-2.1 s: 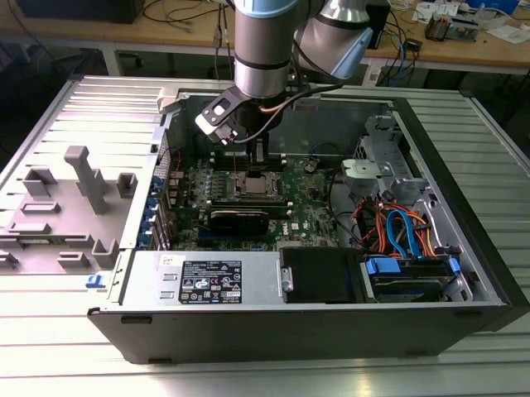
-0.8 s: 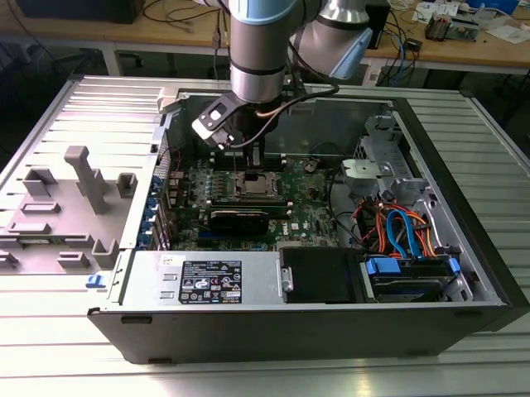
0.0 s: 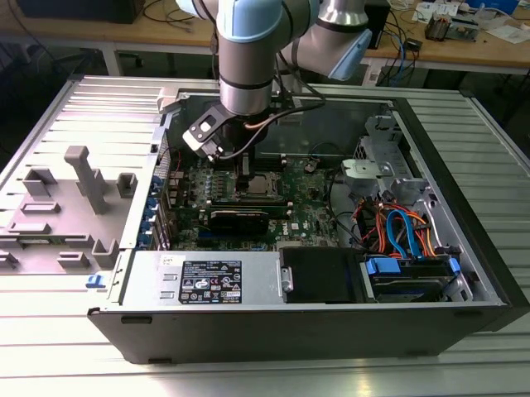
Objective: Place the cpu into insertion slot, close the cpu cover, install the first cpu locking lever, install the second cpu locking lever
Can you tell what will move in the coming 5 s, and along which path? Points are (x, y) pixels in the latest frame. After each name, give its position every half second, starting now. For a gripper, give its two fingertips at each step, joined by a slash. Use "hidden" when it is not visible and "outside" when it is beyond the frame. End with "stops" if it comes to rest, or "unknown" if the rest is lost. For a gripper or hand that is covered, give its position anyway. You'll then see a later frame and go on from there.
gripper: (242, 185)/(242, 185) (242, 187)/(242, 187) (242, 188)/(242, 188) (242, 187)/(242, 187) (242, 182)/(242, 182) (244, 181)/(243, 181) (251, 178)/(251, 178) stops

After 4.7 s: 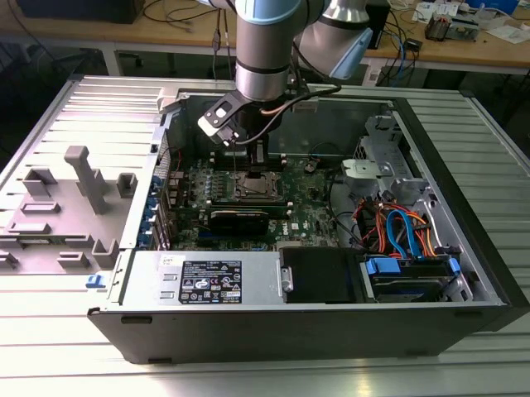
gripper: (254, 176)/(254, 176) (254, 175)/(254, 175) (254, 173)/(254, 173) (254, 169)/(254, 169) stops

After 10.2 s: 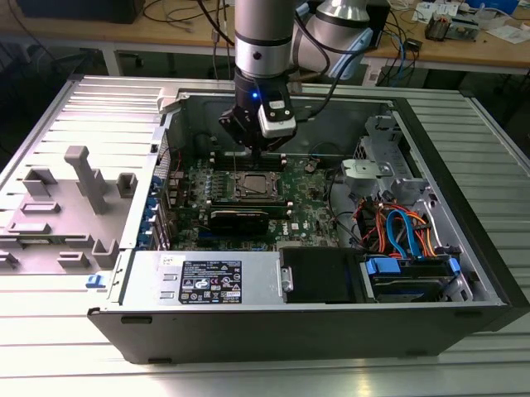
gripper: (257, 163)/(256, 163) (257, 163)/(256, 163) (257, 163)/(256, 163) (257, 163)/(256, 163) (256, 164)/(256, 164) (255, 164)/(255, 164) (249, 163)/(249, 163) (239, 163)/(239, 163) (229, 163)/(228, 163) (222, 162)/(222, 162) (222, 157)/(222, 157)

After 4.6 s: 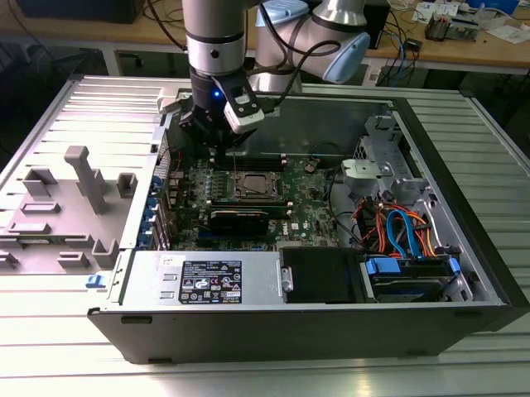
metal CPU locking lever: (234, 161) (234, 161) (234, 161) (234, 161) (234, 161) (235, 161) (237, 160) (247, 163) stops
gripper: (222, 161)/(222, 161) (223, 156)/(222, 156) (223, 152)/(222, 152) (223, 152)/(223, 152) (225, 151)/(224, 151) (229, 151)/(228, 151) (233, 151)/(233, 151) (237, 152)/(237, 152) (240, 155)/(239, 155) stops

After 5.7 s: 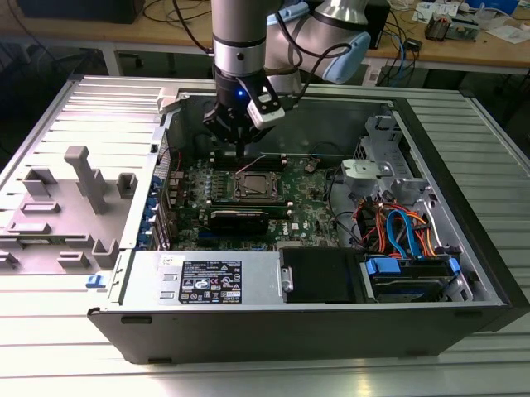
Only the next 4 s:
gripper: (240, 156)/(240, 156) (244, 159)/(244, 159) (248, 159)/(247, 159) (250, 159)/(250, 159) stops

